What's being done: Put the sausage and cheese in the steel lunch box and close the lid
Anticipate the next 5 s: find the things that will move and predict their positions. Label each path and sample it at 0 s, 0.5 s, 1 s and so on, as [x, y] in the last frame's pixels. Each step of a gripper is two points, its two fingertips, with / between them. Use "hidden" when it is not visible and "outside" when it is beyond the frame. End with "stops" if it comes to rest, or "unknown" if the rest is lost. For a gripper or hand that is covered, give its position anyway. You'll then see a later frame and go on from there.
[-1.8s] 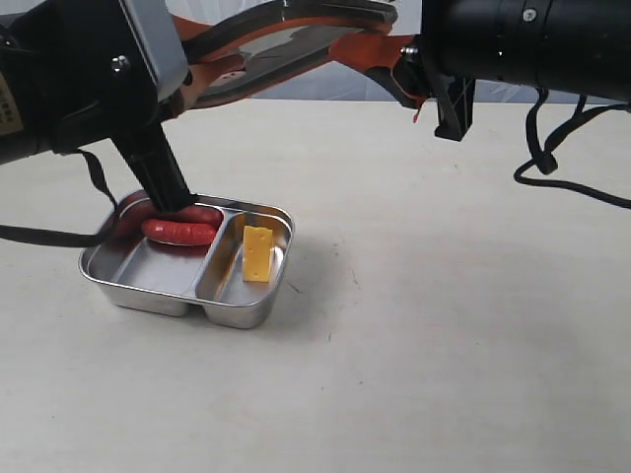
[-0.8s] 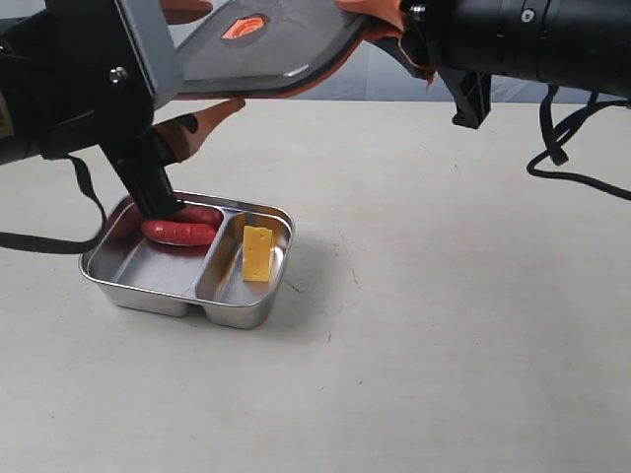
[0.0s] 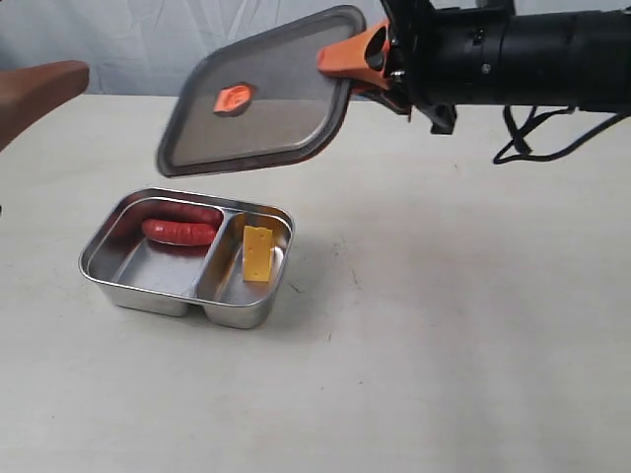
transparent lid with orange valve: [260, 95] [214, 202] [221, 218] [225, 229] [223, 232] [221, 233] [219, 232] [216, 228] [212, 222] [208, 210] [186, 203]
robot's left gripper: outside/[80, 78] [2, 9]/[61, 89] stops
robot's right gripper: [316, 61]/[324, 73] [281, 160]/[286, 169] [288, 193]/[294, 201] [288, 220]/[293, 229] [287, 222]/[292, 230] [290, 230]/[296, 239] [285, 220]/[290, 230] [281, 213]/[285, 223] [277, 196]/[281, 206] [275, 185]/[280, 194] [256, 157]/[260, 167]

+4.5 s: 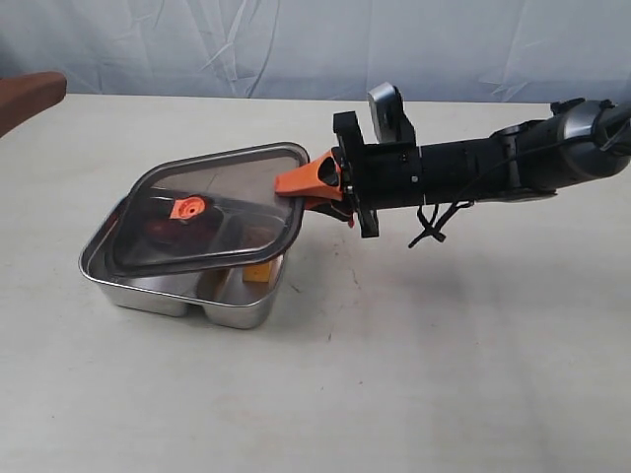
transparent lid with orange valve: [208, 210] [186, 203] [180, 205] [194, 219] [197, 228] [200, 235] [203, 241] stops
robot's left gripper: [1, 7]/[59, 88] [0, 5]/[59, 86] [0, 5]/[59, 86] [0, 5]/[59, 86] [0, 5]/[59, 86] [0, 5]/[59, 86] [0, 9]/[57, 89] [34, 119]/[34, 120] [62, 259]/[63, 260] [65, 263]/[66, 264] [67, 262]/[67, 262]
robot's right gripper: [275, 185]/[280, 194] [256, 157]/[260, 167] [248, 171]/[254, 179] [254, 196]/[260, 205] [260, 220]/[266, 228] [269, 251]/[291, 269] [306, 235]/[328, 252] [346, 223]/[346, 223] [324, 245]/[325, 245] [323, 244]/[323, 244] [316, 245]/[316, 245]

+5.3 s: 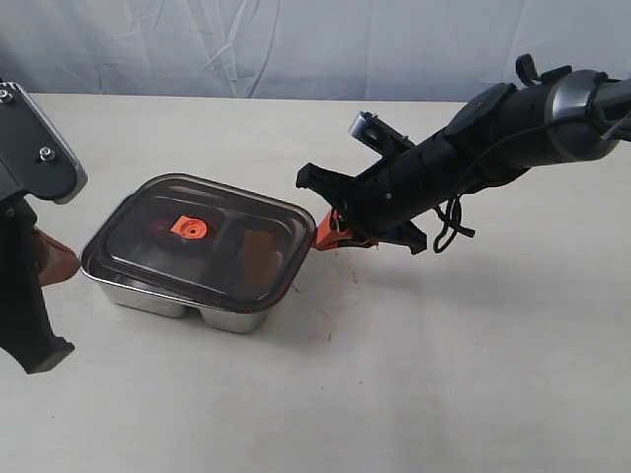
transparent lid with orange valve: [203, 241] [198, 241] [189, 239] stops
robot's left gripper: [68, 261]/[68, 262] [72, 261]/[73, 262] [73, 260]/[74, 260] [74, 259]/[74, 260] [95, 247]/[96, 247] [95, 247]/[96, 247] [95, 247]/[96, 247] [96, 247]/[96, 248] [97, 245]/[97, 245] [122, 229]/[122, 230] [134, 240]/[135, 240]
robot's right gripper: [314, 243]/[315, 244] [313, 237]/[314, 237] [299, 224]/[299, 224] [321, 237]/[322, 237] [317, 233]/[317, 233] [309, 235]/[309, 235] [302, 225]/[302, 225] [294, 239]/[295, 239] [318, 231]/[319, 231] [310, 161]/[310, 162] [285, 179]/[285, 179]

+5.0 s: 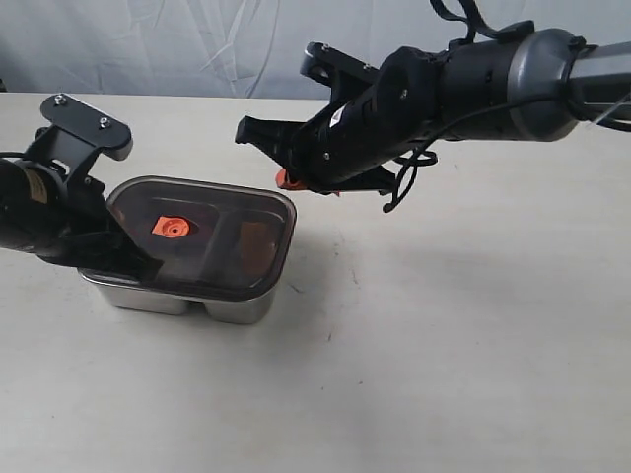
robot's left gripper: [134, 240]/[135, 240] [145, 242]/[145, 243] [133, 237]/[133, 237] [113, 187]/[113, 187] [80, 171]/[81, 171] [80, 171]/[80, 171] [80, 160]/[80, 160] [80, 158]/[80, 158] [79, 156]/[80, 156] [75, 138]/[76, 138] [75, 137]/[75, 137]
robot's right gripper: [285, 179]/[285, 179] [285, 189]/[285, 189] [285, 194]/[285, 194] [274, 169]/[274, 169] [247, 153]/[247, 153] [240, 179]/[240, 179] [220, 159]/[220, 159] [215, 172]/[215, 172] [210, 163]/[210, 163] [206, 170]/[206, 170] [201, 170]/[201, 170]

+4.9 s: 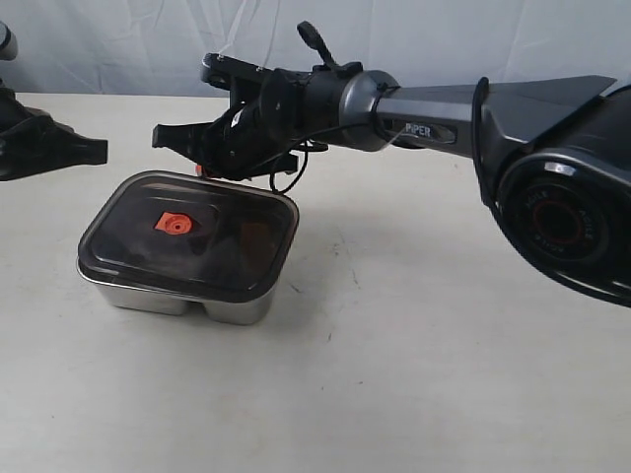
transparent lid with orange valve: [189, 236] [185, 240] [182, 242] stops
robot's left gripper: [75, 137]/[75, 137] [75, 137]/[75, 137] [75, 137]/[75, 137] [84, 181]/[84, 181] [109, 182]/[109, 182] [144, 190]/[145, 190] [149, 201]/[149, 201] [154, 208]/[154, 208] [155, 214]/[155, 214] [155, 218]/[155, 218] [159, 221]/[160, 221]
robot's right gripper: [201, 169]/[201, 169] [197, 171]/[197, 171] [189, 175]/[189, 175] [250, 151]/[250, 151] [256, 181]/[256, 181] [235, 252]/[235, 252] [235, 263]/[235, 263] [235, 265]/[235, 265] [234, 265]/[234, 265] [234, 265]/[234, 265] [262, 214]/[262, 214]

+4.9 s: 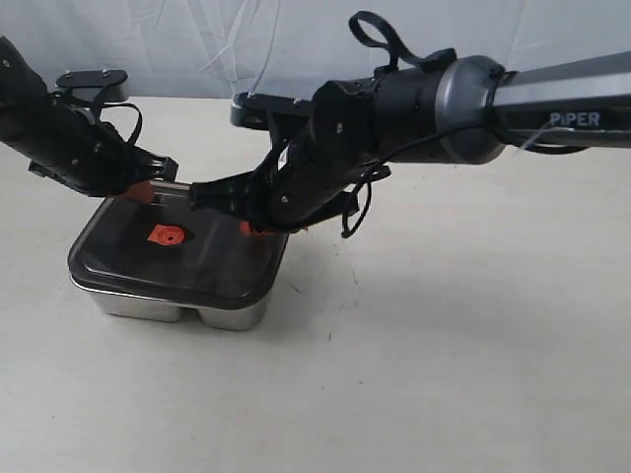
transparent lid with orange valve: [180, 245] [180, 245] [180, 245] [179, 243] [178, 240] [176, 243] [175, 245] [176, 248] [176, 252] [172, 259] [170, 262]
steel lunch box: [179, 258] [179, 258] [179, 258] [178, 257] [177, 256] [177, 261] [177, 263] [177, 264] [176, 265] [173, 271] [171, 274]
robot's left gripper: [156, 218]/[157, 218] [155, 252]/[155, 252] [145, 265]/[145, 264] [103, 280]/[103, 280] [89, 258]/[89, 258] [85, 191]/[85, 191] [122, 199]/[122, 200] [107, 228]/[108, 228] [108, 228]/[108, 228] [115, 233]/[115, 233] [118, 227]/[119, 227]
robot's right gripper: [248, 229]/[248, 229] [275, 205]/[275, 205] [277, 220]/[277, 220] [278, 224]/[278, 224] [280, 231]/[280, 231] [283, 229]/[283, 229] [286, 225]/[286, 225] [292, 216]/[292, 216] [282, 209]/[282, 209] [281, 215]/[281, 215] [282, 216]/[282, 216]

